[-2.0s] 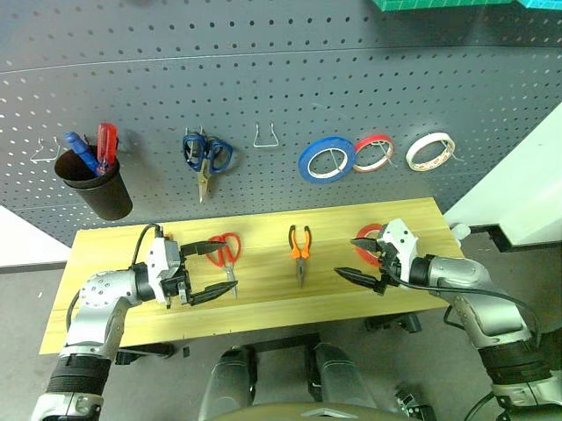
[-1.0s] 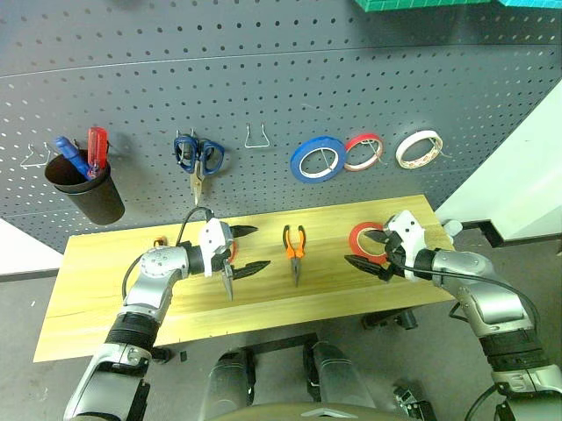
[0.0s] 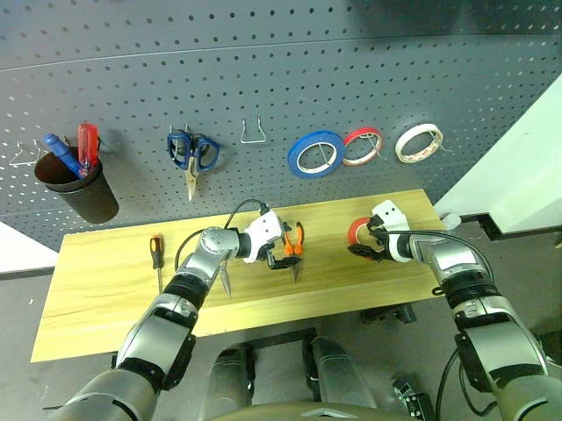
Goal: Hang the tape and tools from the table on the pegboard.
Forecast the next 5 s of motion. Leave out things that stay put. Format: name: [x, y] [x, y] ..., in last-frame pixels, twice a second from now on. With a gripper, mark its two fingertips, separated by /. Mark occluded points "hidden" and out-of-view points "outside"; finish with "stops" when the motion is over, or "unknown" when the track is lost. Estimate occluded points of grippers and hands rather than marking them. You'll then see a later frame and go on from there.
large red tape roll: [367, 238] [361, 234] [362, 235] [364, 237] [362, 237] [366, 230] [383, 209] [385, 184] [373, 172] [367, 164] [366, 168]
left gripper: [292, 228]/[301, 259] [281, 226]/[291, 260] [234, 233]/[241, 268] [194, 238]/[199, 276] [192, 240]/[198, 281] [193, 240]/[200, 282] [195, 212]/[206, 255] [197, 193]/[210, 235] [196, 186]/[210, 228] [195, 184]/[211, 225] [193, 189]/[212, 230]
right gripper: [364, 227]/[348, 248] [357, 229]/[343, 253] [352, 228]/[340, 253] [350, 228]/[340, 253] [347, 234]/[345, 248] [356, 236]/[353, 244] [375, 222]/[369, 233] [373, 201]/[366, 212] [361, 187]/[355, 196] [356, 179]/[348, 190] [358, 182]/[340, 212]

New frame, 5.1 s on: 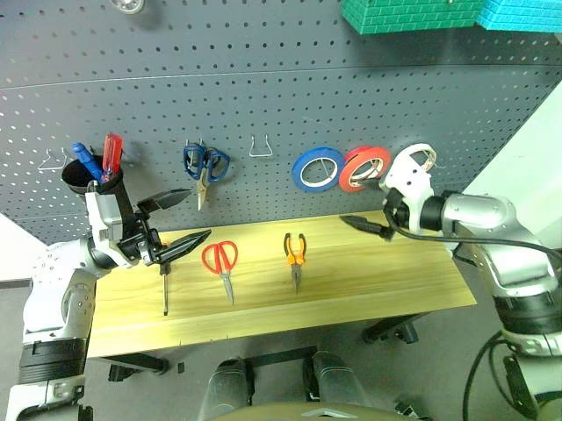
large red tape roll: [365, 169] [366, 171] [371, 165] [371, 154] [372, 146] stops
orange and black pliers: [296, 259] [297, 259] [298, 255] [295, 247] [293, 243] [298, 245] [301, 245] [301, 245] [299, 245] [294, 244] [288, 242]
red-handled scissors: [222, 268] [224, 267] [224, 263] [219, 256] [216, 252] stops
black and orange screwdriver: [164, 275] [166, 274] [166, 269] [160, 263] [156, 261] stops
left gripper: [192, 190]/[212, 231] [189, 224]/[209, 261] [198, 241]/[212, 274] [212, 242]/[221, 274] [212, 243]/[221, 274] [212, 238]/[220, 269] [211, 235]/[220, 267] [210, 234]/[219, 265] [209, 236]/[218, 267] [206, 239]/[215, 271] [205, 241]/[214, 272]
right gripper: [358, 182]/[339, 217] [328, 215]/[305, 232] [317, 221]/[294, 231] [306, 227]/[284, 238] [303, 232]/[282, 240] [301, 232]/[279, 240] [308, 214]/[285, 219] [339, 201]/[318, 206] [331, 214]/[310, 220] [307, 215]/[286, 218] [279, 216]/[257, 232]

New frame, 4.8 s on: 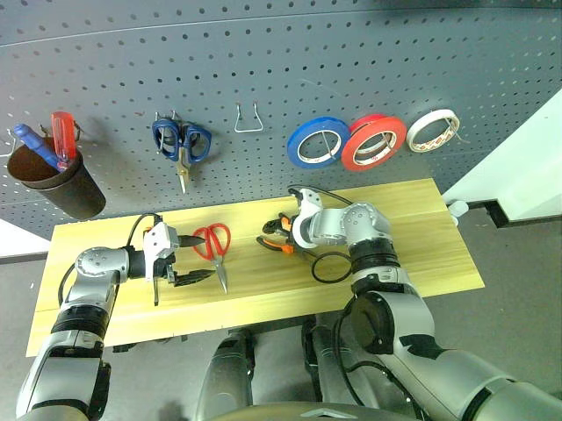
large red tape roll: [373, 144] [378, 144] [378, 144] [377, 144] [376, 144] [377, 144] [377, 144] [377, 144] [376, 144] [375, 149] [374, 157]
orange and black pliers: [288, 242] [288, 242] [288, 242] [288, 242] [288, 242] [288, 242] [286, 241] [282, 241] [280, 242] [281, 228] [284, 205]
left gripper: [206, 239]/[215, 271] [204, 244]/[212, 275] [203, 245]/[212, 276] [202, 248]/[212, 279] [204, 247]/[213, 279] [209, 245]/[216, 279] [207, 245]/[214, 279] [203, 247]/[211, 281] [201, 250]/[209, 284] [195, 237]/[206, 274] [182, 215]/[201, 256]
right gripper: [284, 218]/[263, 230] [271, 213]/[249, 235] [275, 232]/[262, 259] [277, 231]/[268, 253] [283, 236]/[278, 251] [281, 238]/[279, 249] [279, 239]/[277, 248] [276, 240]/[275, 247] [273, 240]/[273, 247] [278, 226]/[275, 237] [288, 203]/[279, 220]

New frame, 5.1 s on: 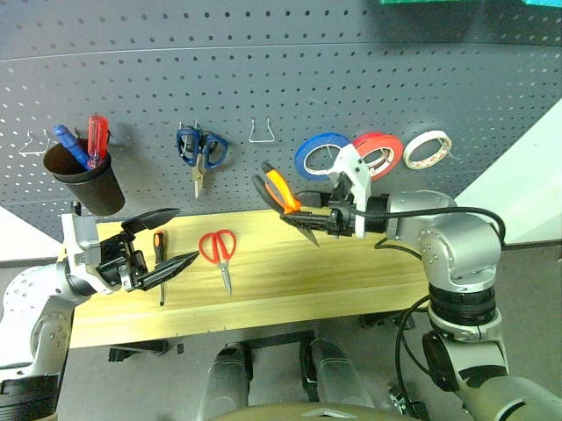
large red tape roll: [374, 159] hidden hidden hidden [373, 175] [372, 176] [373, 176] [372, 176] [377, 172] [378, 167] [378, 167]
orange and black pliers: [284, 201] [277, 129] [266, 67] [268, 75] [270, 106] [271, 140] [270, 139] [269, 139] [270, 134] [270, 128] [270, 128]
red-handled scissors: [220, 257] [223, 262] [227, 265] [227, 266] [227, 267] [227, 267] [227, 267] [227, 267] [228, 263] stops
black and orange screwdriver: [161, 263] [165, 266] [170, 269] [171, 270] [170, 270] [169, 270] [169, 270] [169, 270] [171, 268] stops
left gripper: [180, 210]/[199, 253] [162, 189]/[188, 229] [144, 162]/[177, 199] [142, 156]/[177, 192] [143, 155]/[177, 190] [145, 159]/[177, 193] [152, 163]/[182, 197] [162, 212]/[192, 234] [181, 239]/[213, 248] [208, 254]/[243, 260] [209, 266]/[241, 270]
right gripper: [290, 198]/[280, 217] [278, 132]/[268, 143] [261, 75]/[251, 76] [263, 84]/[252, 84] [267, 112]/[256, 113] [278, 139]/[252, 146] [294, 84]/[255, 98] [301, 181]/[283, 209] [308, 228]/[299, 260] [313, 213]/[311, 250] [318, 208]/[317, 245]

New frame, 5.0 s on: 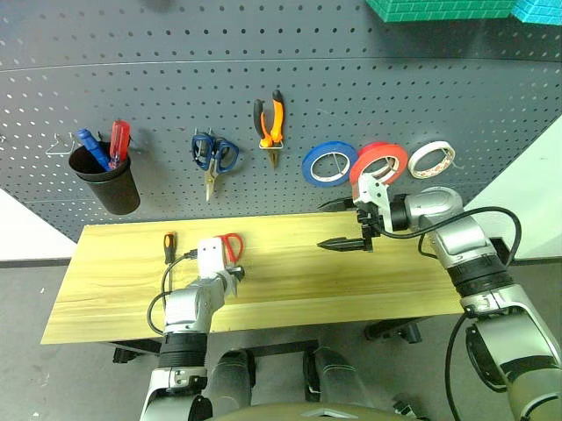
large red tape roll: [378, 167] [378, 167] [378, 167] [378, 167] [378, 167] [378, 166] [378, 166] [379, 167] [377, 171] [374, 175] [374, 177]
orange and black pliers: [270, 128] [269, 128] [268, 128] [270, 129] [269, 129] [269, 128] [269, 127] [271, 129] [270, 133] [270, 138] [272, 139]
red-handled scissors: [228, 260] [228, 260] [227, 260] [219, 260] [218, 260] [217, 252] [216, 245] [216, 231] [211, 213] [207, 195] [206, 188]
left gripper: [209, 266]/[241, 270] [211, 265]/[240, 269] [215, 265]/[235, 267] [219, 269]/[226, 270] [218, 269]/[225, 270] [213, 265]/[220, 267] [209, 261]/[215, 264] [208, 249]/[214, 252] [205, 231]/[211, 234] [202, 213]/[208, 216] [202, 205]/[207, 208]
right gripper: [318, 208]/[317, 245] [317, 211]/[317, 247] [318, 213]/[317, 249] [318, 212]/[317, 248] [320, 216]/[319, 251] [318, 206]/[318, 243] [316, 196]/[317, 235] [318, 185]/[319, 224] [321, 172]/[321, 213] [323, 160]/[323, 201] [324, 156]/[323, 198]

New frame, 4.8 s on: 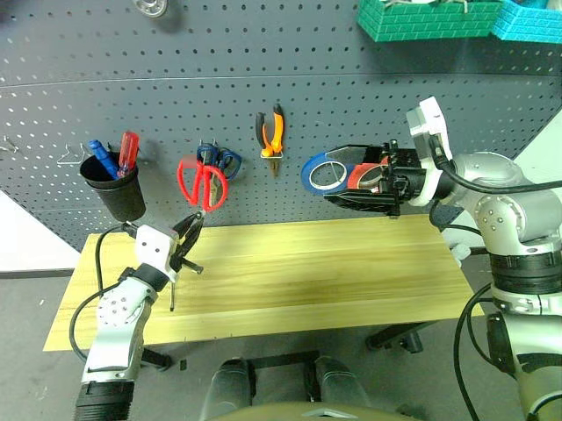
large red tape roll: [374, 177] [374, 177] [374, 177] [374, 177] [375, 177] [381, 176] [390, 166] [396, 155] stops
orange and black pliers: [271, 139] [272, 139] [272, 139] [271, 140] [273, 141] [279, 138] [280, 123] [279, 109] [276, 104] stops
red-handled scissors: [202, 195] [213, 177] [221, 171] [218, 173] [215, 175] [219, 172] [221, 160] [216, 149] [210, 146] stops
black and orange screwdriver: [173, 271] [174, 271] [174, 271] [173, 271] [175, 271] [177, 266] [176, 257] [172, 250] [170, 248] [167, 254] [162, 269]
left gripper: [198, 212]/[204, 216] [208, 194]/[213, 197] [218, 188]/[224, 191] [195, 189]/[222, 199] [154, 219]/[196, 227] [131, 245]/[173, 249] [133, 244]/[172, 245] [147, 237]/[183, 238] [156, 235]/[185, 235] [162, 241]/[178, 241] [161, 255]/[172, 257]
right gripper: [324, 154]/[323, 196] [325, 159]/[323, 200] [326, 162]/[323, 202] [329, 167]/[325, 207] [305, 192]/[301, 231] [280, 216]/[275, 252] [272, 224]/[266, 257] [266, 224]/[259, 255] [266, 223]/[258, 254] [272, 219]/[264, 251] [276, 208]/[271, 243]

